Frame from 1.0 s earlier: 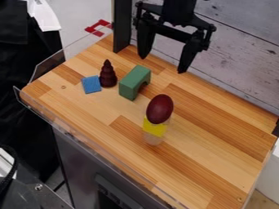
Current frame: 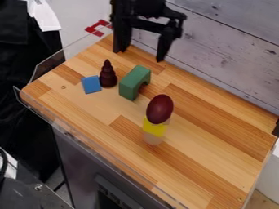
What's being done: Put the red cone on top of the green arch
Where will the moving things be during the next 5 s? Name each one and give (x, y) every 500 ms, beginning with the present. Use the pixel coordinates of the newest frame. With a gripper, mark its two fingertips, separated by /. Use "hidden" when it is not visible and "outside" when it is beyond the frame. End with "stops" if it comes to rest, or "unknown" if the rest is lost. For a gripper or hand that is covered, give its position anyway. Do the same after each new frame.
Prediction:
dark red ridged cone: (108, 75) (108, 75) (108, 75) (108, 75) (108, 75) (108, 75) (113, 68) (120, 60) (126, 52) (133, 57) (140, 61)
black robot gripper: (123, 51)/(160, 61) (110, 51)/(145, 59) (99, 54)/(132, 60) (91, 60)/(123, 65) (89, 65)/(121, 69) (89, 66)/(120, 69) (98, 60)/(124, 63) (109, 53)/(129, 56) (120, 45)/(134, 49) (126, 50)/(140, 53) (133, 55)/(147, 58)

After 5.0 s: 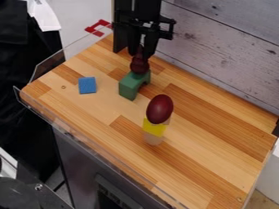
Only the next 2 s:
dark red ridged cone: (140, 61) (140, 64) (141, 67) stops
black robot gripper: (133, 55)/(147, 58) (133, 58)/(147, 61) (130, 58)/(150, 62) (124, 47)/(154, 53) (119, 36)/(150, 42)

